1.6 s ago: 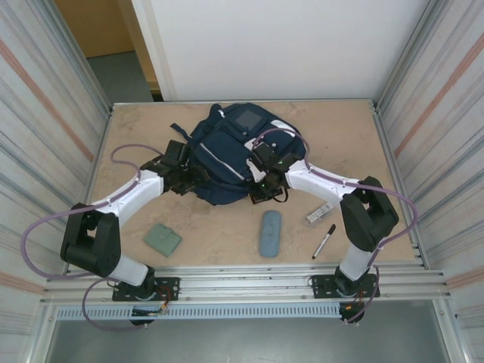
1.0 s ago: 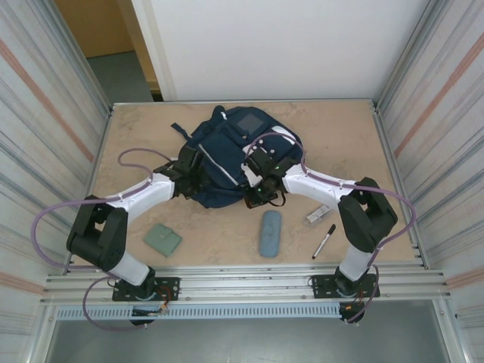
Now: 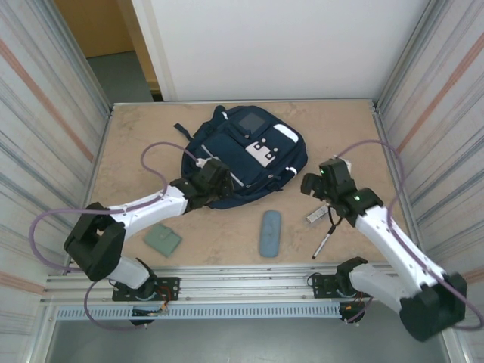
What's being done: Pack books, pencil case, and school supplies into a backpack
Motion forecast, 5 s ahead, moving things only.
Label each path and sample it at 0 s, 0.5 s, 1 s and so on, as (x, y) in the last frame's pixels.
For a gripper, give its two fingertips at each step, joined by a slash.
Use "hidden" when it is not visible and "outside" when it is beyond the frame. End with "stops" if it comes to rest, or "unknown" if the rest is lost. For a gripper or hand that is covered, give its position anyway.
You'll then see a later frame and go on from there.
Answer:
left gripper: (227, 195)/(231, 188) (243, 195)/(248, 188) (259, 194)/(265, 188) (266, 194)/(272, 189) (264, 193)/(268, 190) (261, 190)/(264, 187) (255, 179)/(259, 176) (254, 179)/(258, 176) (252, 177)/(256, 174) (249, 174)/(253, 171) (247, 172)/(251, 169)
right gripper: (303, 185)/(307, 191) (304, 193)/(308, 200) (304, 201)/(309, 209) (303, 205)/(307, 214) (296, 197)/(300, 205) (286, 180)/(288, 187) (271, 172)/(273, 178) (271, 175)/(274, 181) (275, 171)/(278, 178) stops

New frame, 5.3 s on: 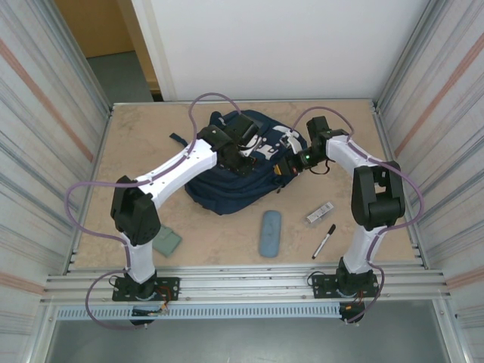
left gripper: (247, 172)/(250, 169) (245, 174)/(249, 171) (245, 176)/(249, 173) (253, 185)/(257, 179) (269, 194)/(271, 183) (294, 191)/(292, 181) (295, 187)/(293, 179) (293, 183)/(291, 177) (283, 184)/(281, 178) (271, 186)/(269, 180) (246, 189)/(246, 185)
right gripper: (275, 167)/(278, 174) (259, 179)/(262, 186) (248, 190)/(250, 196) (260, 189)/(261, 197) (277, 175)/(278, 185) (281, 174)/(281, 183) (282, 174)/(283, 183) (285, 172)/(286, 181) (279, 169)/(284, 182) (270, 166)/(279, 185) (274, 165)/(285, 184)

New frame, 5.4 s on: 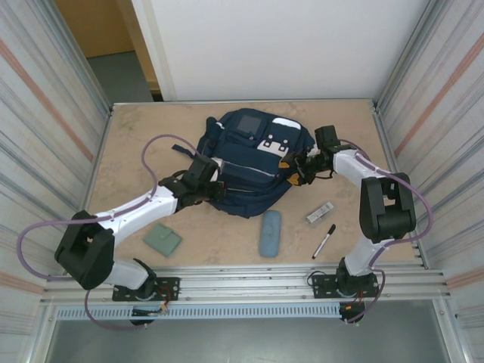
navy backpack: (254, 160) (256, 167) (256, 166) (256, 162) (258, 160) (259, 160) (256, 163) (248, 162) (245, 161) stops
left gripper: (223, 193)/(225, 188) (246, 191)/(248, 185) (249, 192)/(251, 187) (244, 188)/(245, 182) (244, 183)/(245, 178) (248, 186)/(250, 181) (218, 175)/(219, 171) (205, 168)/(206, 164) (224, 191)/(226, 184) (258, 236)/(264, 216) (273, 253)/(280, 227)
right gripper: (281, 164)/(292, 182) (268, 180)/(285, 200) (275, 182)/(282, 191) (276, 172)/(287, 189) (273, 165)/(289, 190) (268, 173)/(275, 181) (265, 162)/(272, 169) (254, 162)/(260, 170) (267, 177)/(271, 188) (292, 194)/(311, 209) (300, 198)/(330, 216)

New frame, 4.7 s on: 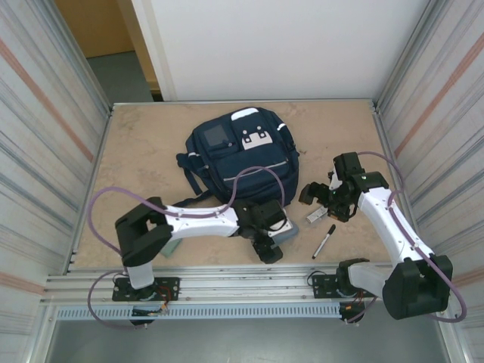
blue pencil case: (275, 236) (278, 237) (273, 232) (271, 214) (276, 209) (276, 209) (274, 205) (296, 192) (308, 193) (310, 194) (298, 197)
left gripper: (271, 256)/(280, 228) (275, 250)/(281, 227) (272, 244)/(277, 225) (273, 224)/(275, 207) (281, 217)/(275, 201) (281, 217)/(275, 201) (278, 213)/(279, 191) (257, 201)/(262, 191) (248, 199)/(256, 191) (245, 191)/(250, 187) (244, 154)/(247, 149)
right gripper: (301, 199)/(331, 217) (299, 197)/(329, 216) (299, 197)/(328, 218) (278, 204)/(302, 222) (277, 191)/(296, 212) (275, 194)/(290, 209) (275, 191)/(287, 208) (298, 178)/(312, 199) (310, 180)/(323, 200) (312, 181)/(324, 202) (299, 182)/(315, 204)

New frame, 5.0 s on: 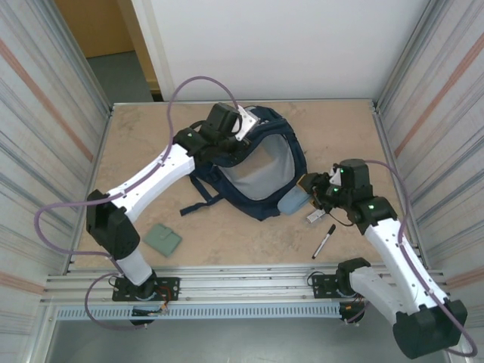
blue pencil case: (298, 197) (262, 171) (255, 169) (249, 167) (245, 166) hidden hidden hidden hidden hidden hidden
left gripper: (244, 154)/(247, 149) (250, 155)/(253, 149) (246, 154)/(250, 148) (242, 154)/(246, 148) (241, 154)/(245, 148) (242, 155)/(246, 149) (243, 153)/(247, 147) (242, 151)/(246, 145) (239, 150)/(243, 144) (235, 159)/(239, 153) (205, 189)/(206, 181)
right gripper: (299, 182)/(315, 204) (264, 160)/(276, 179) (260, 160)/(273, 179) (256, 161)/(269, 178) (254, 167)/(266, 181) (249, 174)/(258, 183) (245, 168)/(253, 176) (248, 158)/(255, 166) (258, 151)/(266, 162) (278, 156)/(286, 166) (290, 154)/(295, 162)

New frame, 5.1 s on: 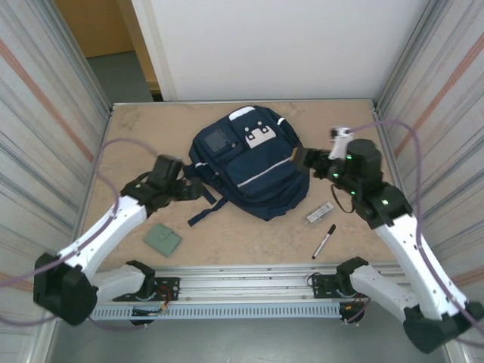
navy backpack: (250, 162) (250, 162) (250, 162) (250, 162) (250, 162) (250, 162) (250, 162) (248, 161) (245, 160) (246, 167) (256, 172)
green wallet: (163, 239) (163, 239) (165, 239) (165, 237) (170, 231) (205, 202) (240, 173) (309, 161) (312, 166) (285, 172) hidden
left gripper: (199, 195)/(200, 186) (153, 237)/(165, 218) (149, 248)/(164, 225) (148, 246)/(164, 224) (154, 241)/(169, 219) (191, 214)/(200, 196) (228, 188)/(231, 173) (255, 189)/(262, 180) (263, 185)/(268, 181) (247, 157)/(251, 152) (257, 160)/(261, 154)
right gripper: (293, 154)/(296, 162) (214, 205)/(219, 216) (175, 225)/(181, 233) (170, 227)/(180, 235) (177, 226)/(181, 233) (212, 201)/(215, 208) (247, 176)/(249, 182) (312, 169)/(314, 176) (315, 173)/(318, 178) (289, 178)/(292, 183) (265, 167)/(271, 178)

